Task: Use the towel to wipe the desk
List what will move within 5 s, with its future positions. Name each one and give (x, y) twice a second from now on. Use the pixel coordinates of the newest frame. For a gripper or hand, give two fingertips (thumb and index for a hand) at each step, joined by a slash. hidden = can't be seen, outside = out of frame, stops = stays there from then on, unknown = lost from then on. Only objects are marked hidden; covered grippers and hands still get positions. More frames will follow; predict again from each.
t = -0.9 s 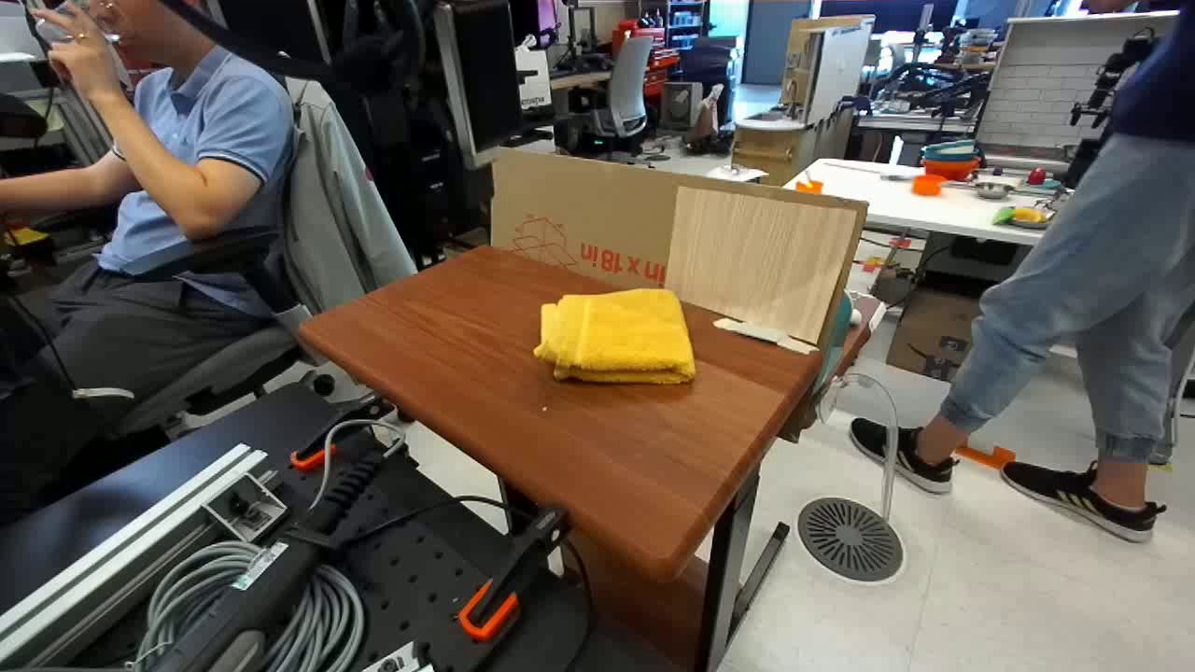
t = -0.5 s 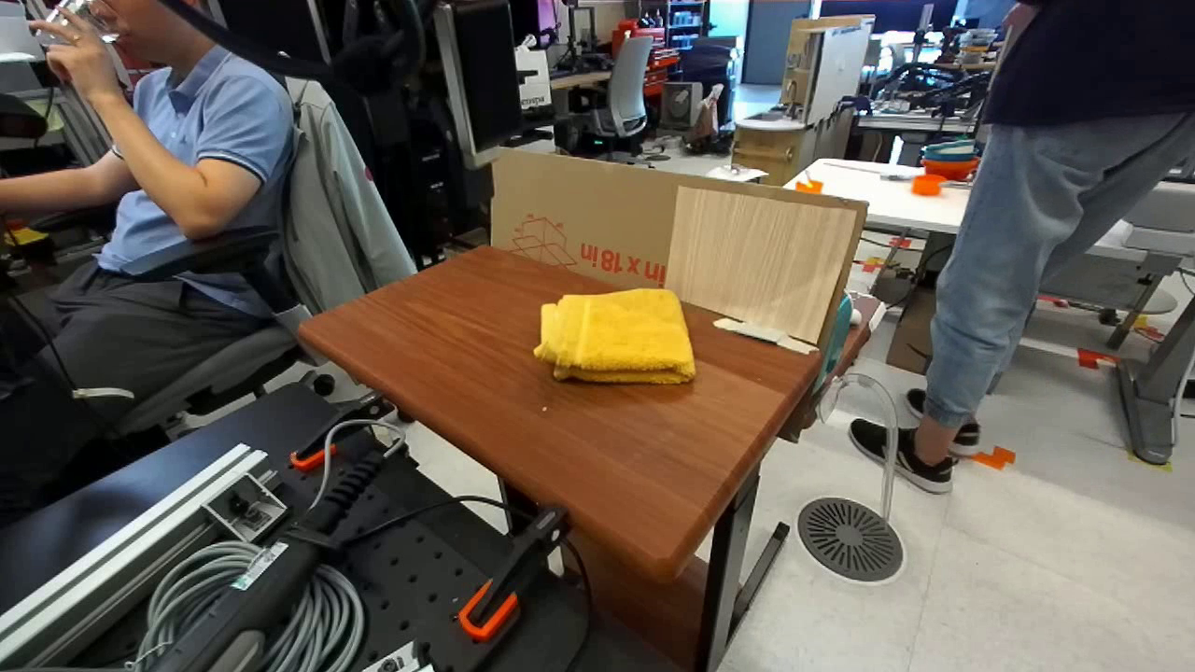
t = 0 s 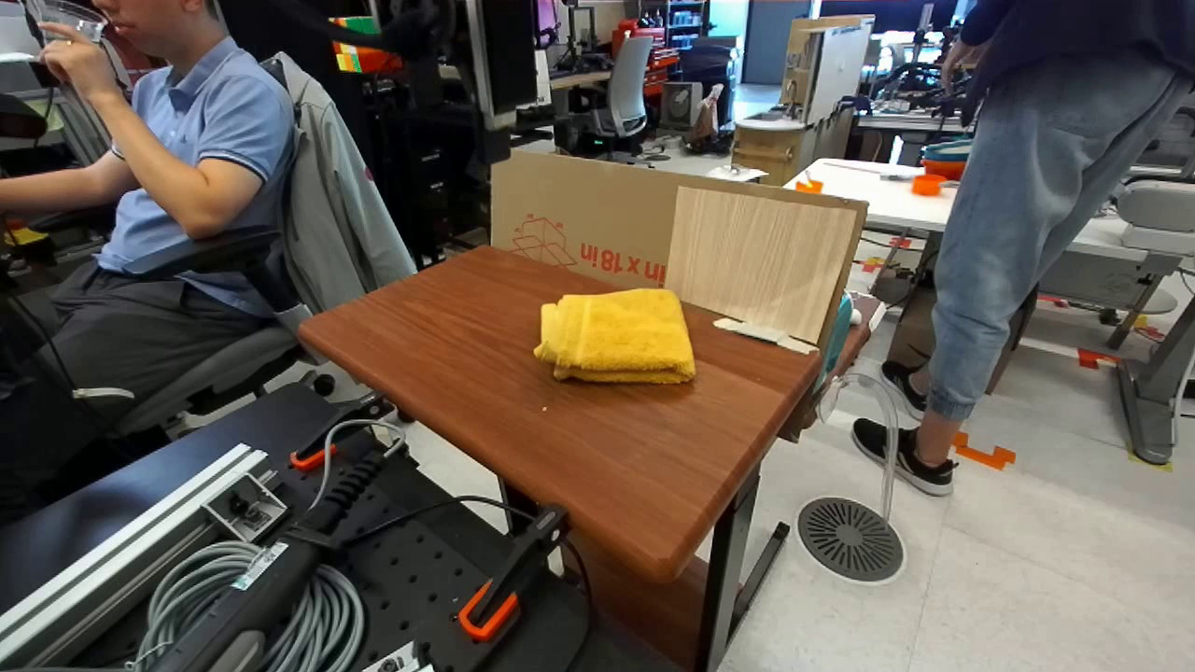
yellow towel: (616, 336) (616, 336) (616, 336) (615, 337) (600, 345) (546, 346) (494, 354) (477, 352) (473, 347) (471, 341) (469, 336)
hand on the left: (86, 34)/(41, 24) (89, 32)/(46, 21) (93, 30)/(52, 18) (93, 31)/(53, 17) (87, 28)/(46, 17) (95, 29)/(57, 16) (88, 40)/(46, 33) (91, 45)/(50, 41) (99, 48)/(61, 45) (100, 46)/(61, 42) (98, 42)/(57, 35)
hand on the right: (958, 75)/(945, 88) (947, 94)/(940, 105) (926, 107)/(920, 118) (926, 117)/(923, 130) (930, 105)/(924, 116) outside (896, 146)/(887, 155) outside outside outside (1135, 43)/(1124, 50)
gripper: (494, 159)/(432, 106) (573, 210)/(548, 167) (658, 303)/(643, 261) (657, 334)/(647, 294) (641, 361)/(627, 319) (535, 357)/(507, 318) (468, 376)/(434, 338) (459, 366)/(416, 333) (468, 322)/(425, 296) (484, 328)/(442, 302) (514, 367)/(480, 336)

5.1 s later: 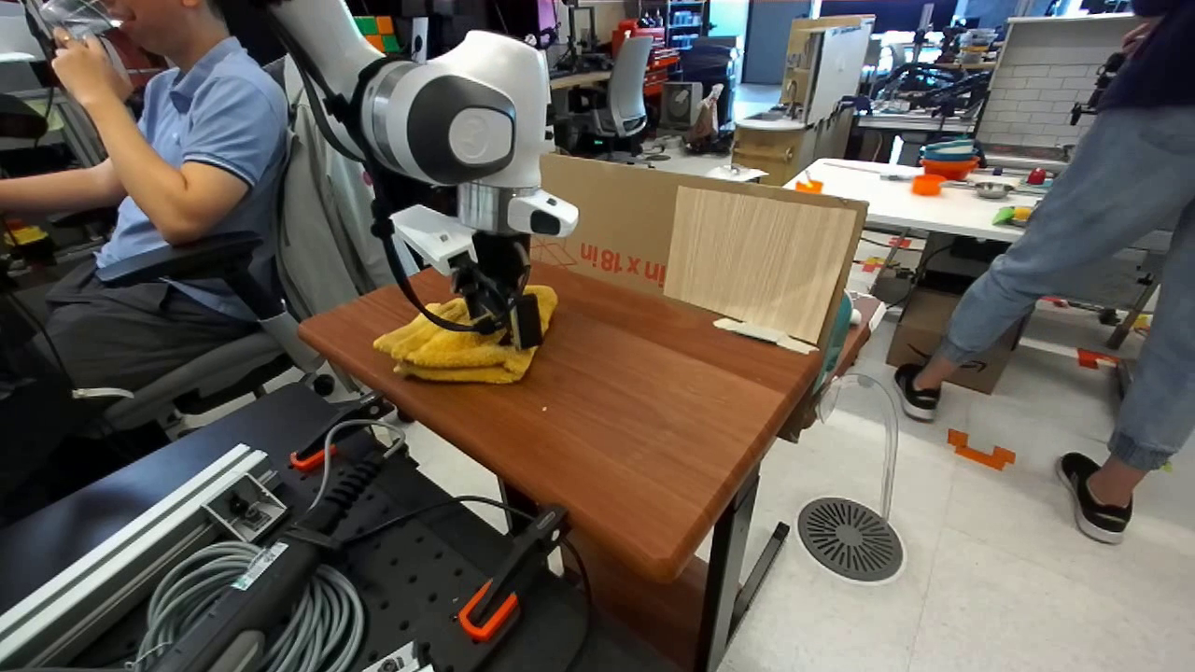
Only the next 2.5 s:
yellow towel: (469, 334) (450, 294) (478, 278) (531, 303) (553, 355) (560, 381)
gripper: (510, 365)/(477, 335) (481, 311)/(451, 287) (517, 290)/(493, 264) (570, 323)/(552, 292) (578, 395)/(566, 353) (591, 379)/(582, 327)

